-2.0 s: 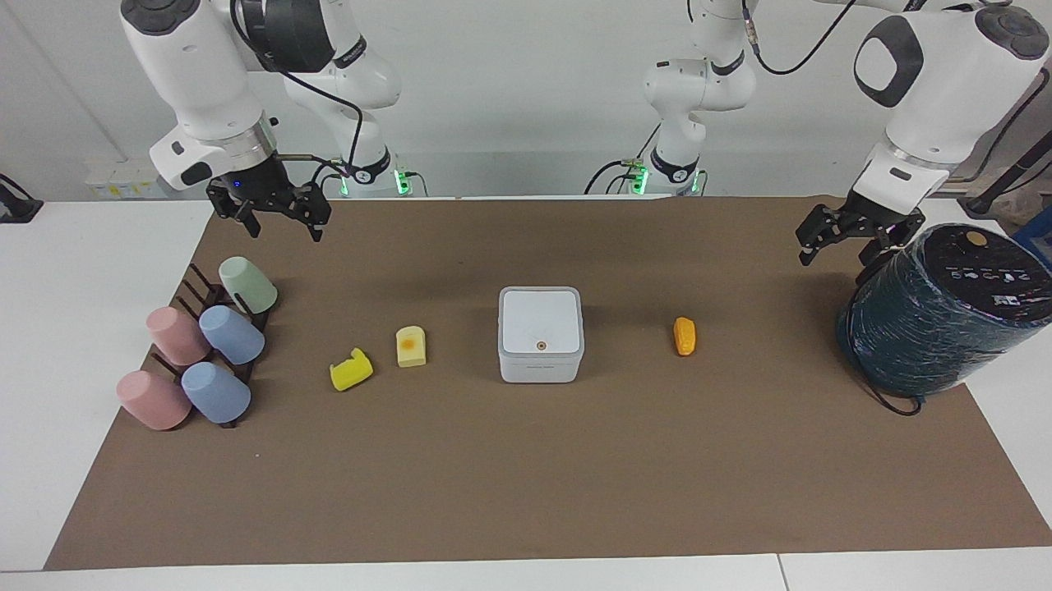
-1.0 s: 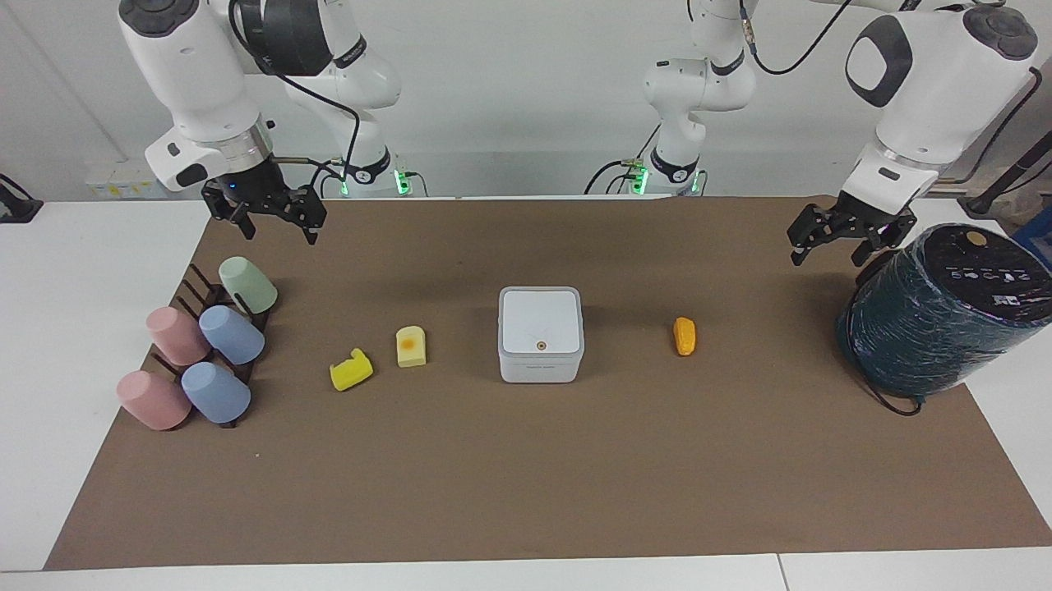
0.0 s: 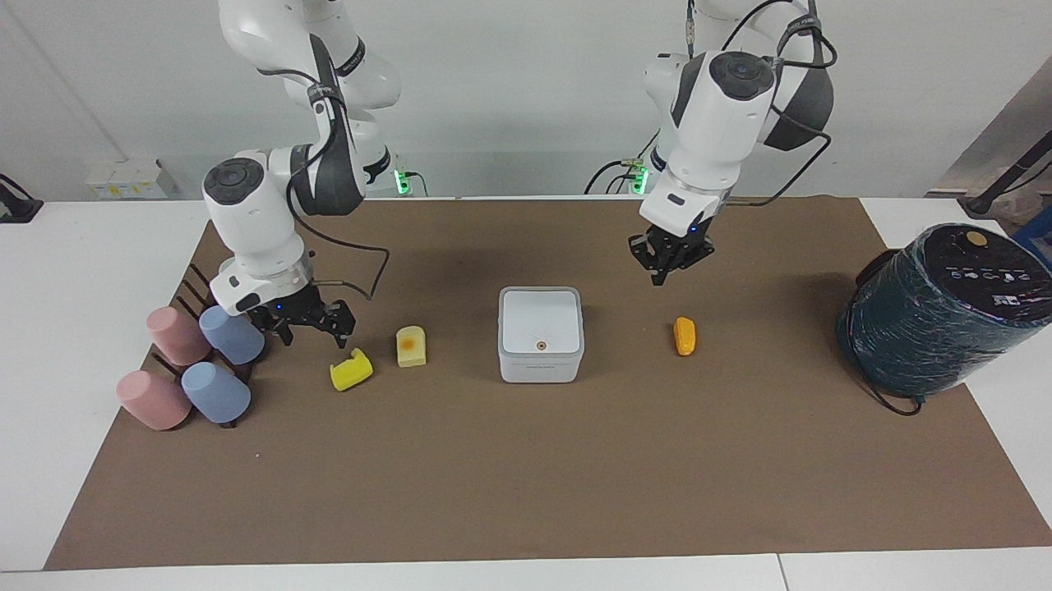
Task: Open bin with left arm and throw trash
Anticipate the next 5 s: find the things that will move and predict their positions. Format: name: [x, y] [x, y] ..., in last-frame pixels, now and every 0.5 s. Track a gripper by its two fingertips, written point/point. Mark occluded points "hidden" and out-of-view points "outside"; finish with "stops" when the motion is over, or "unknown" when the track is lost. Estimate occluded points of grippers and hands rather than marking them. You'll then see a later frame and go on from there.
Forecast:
white bin lid: [539, 320] [539, 320] [539, 320] [539, 320] [539, 301] [541, 282] stops
bright yellow scrap: [350, 371] [350, 371] [350, 371] [350, 373] [344, 377] [370, 372] [483, 341] [531, 318] [559, 337] stops
robot's left gripper: [657, 282]/[657, 282] [594, 312]/[595, 312] [548, 326]/[549, 326] [542, 325]/[543, 325] [627, 300]/[628, 300] [719, 314]/[722, 313] [777, 311]/[825, 310] [786, 305]/[840, 304] [790, 291]/[845, 291] [773, 297]/[825, 298] [759, 296]/[812, 298]
robot's right gripper: [289, 341]/[339, 343] [320, 359]/[367, 359] [334, 367]/[381, 363] [348, 372]/[365, 368] [354, 375]/[354, 375] [433, 352]/[434, 352] [509, 336]/[510, 336] [544, 305]/[552, 305] [512, 303]/[559, 305] [422, 325]/[473, 327] [378, 347]/[427, 343]

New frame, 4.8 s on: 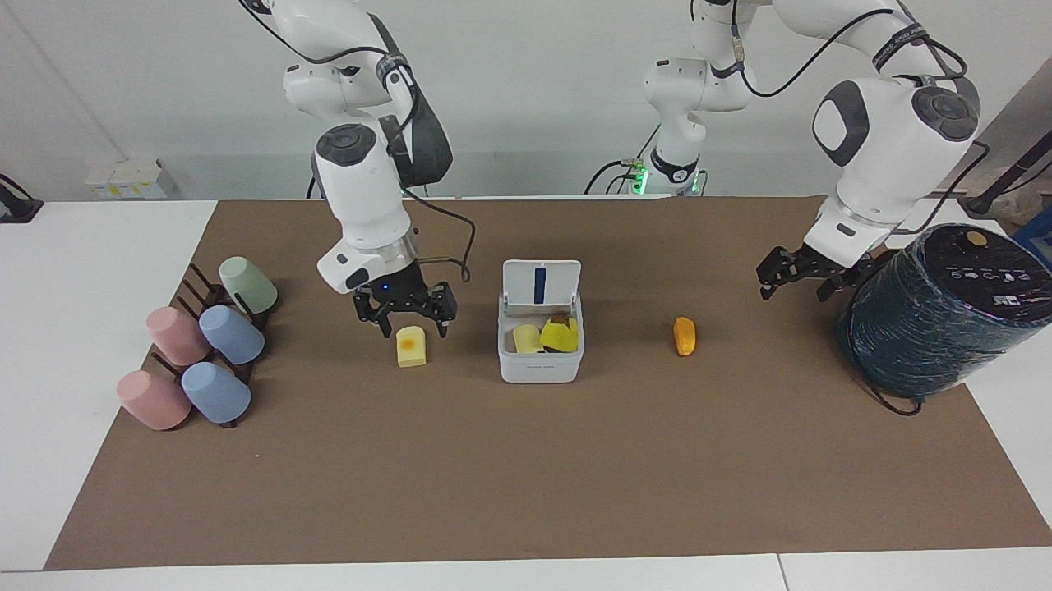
pale yellow scrap: [411, 346] [411, 346] [411, 347] [412, 355] [417, 361] [474, 345] [513, 331] [524, 334] [528, 341] stops
robot's left gripper: [766, 295]/[819, 296] [754, 296]/[805, 298] [746, 298]/[798, 301] [738, 300]/[789, 303] [738, 299]/[789, 303] [738, 299]/[789, 303] [733, 301]/[784, 305] [692, 317]/[740, 324] [669, 326]/[711, 333] [665, 337]/[700, 343] [672, 341]/[689, 344]
robot's right gripper: [385, 337]/[436, 336] [381, 352]/[427, 343] [391, 353]/[423, 345] [408, 355]/[412, 354] [417, 360]/[420, 360] [463, 342]/[467, 342] [519, 325]/[527, 324] [500, 321]/[546, 318] [494, 321]/[543, 320] [378, 318]/[430, 323] [291, 267]/[349, 271]

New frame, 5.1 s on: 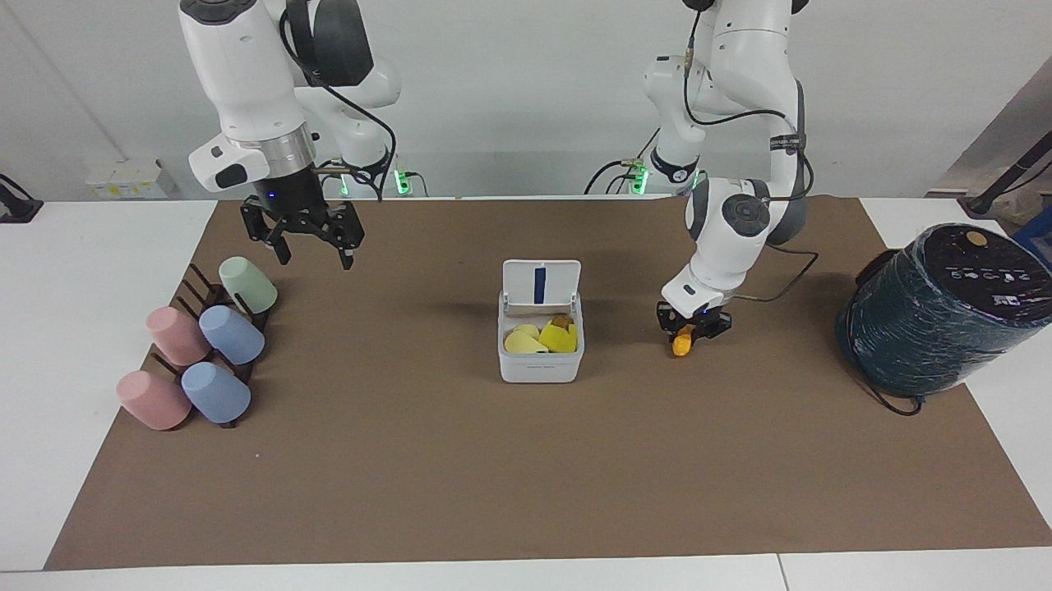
orange scrap: [682, 340] [649, 333] [581, 327] [542, 323] [524, 340] stops
robot's left gripper: [671, 342]/[688, 345] [628, 330]/[647, 332] [536, 322]/[555, 323] [525, 312]/[572, 316] [649, 296]/[703, 287] [818, 269]/[876, 263] [820, 249]/[877, 245] [797, 258]/[852, 255] stops
robot's right gripper: [289, 262]/[346, 267] [268, 246]/[325, 253] stops

